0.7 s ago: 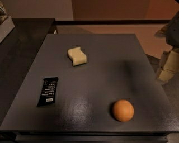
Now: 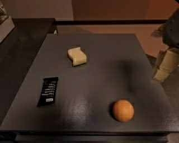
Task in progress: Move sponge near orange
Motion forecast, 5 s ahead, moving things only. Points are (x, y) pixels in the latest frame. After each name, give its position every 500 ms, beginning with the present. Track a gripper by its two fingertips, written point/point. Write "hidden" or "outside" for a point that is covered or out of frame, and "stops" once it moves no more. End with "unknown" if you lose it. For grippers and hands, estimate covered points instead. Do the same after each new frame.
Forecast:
robot gripper: (156, 81)/(152, 35) (136, 79)/(137, 34) (118, 76)/(122, 35) (102, 73)/(108, 36) (89, 71)/(97, 38) (83, 70)/(91, 39) (77, 69)/(85, 39) (78, 69)/(83, 44) (78, 69)/(82, 47) (78, 66)/(82, 48) (80, 63)/(83, 50)

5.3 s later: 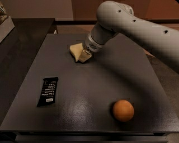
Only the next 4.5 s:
yellow sponge: (79, 52) (85, 51) (94, 53) (103, 58) (109, 63) (115, 69) (118, 72) (121, 75) (124, 78) (126, 81)
robot gripper: (81, 60)/(84, 51) (88, 60)/(90, 50) (99, 62)/(101, 52) (110, 67)/(110, 55) (118, 73)/(116, 60) (124, 78)/(122, 65) (128, 82)/(125, 68) (132, 85)/(128, 71) (135, 88)/(131, 73) (137, 91)/(132, 76)

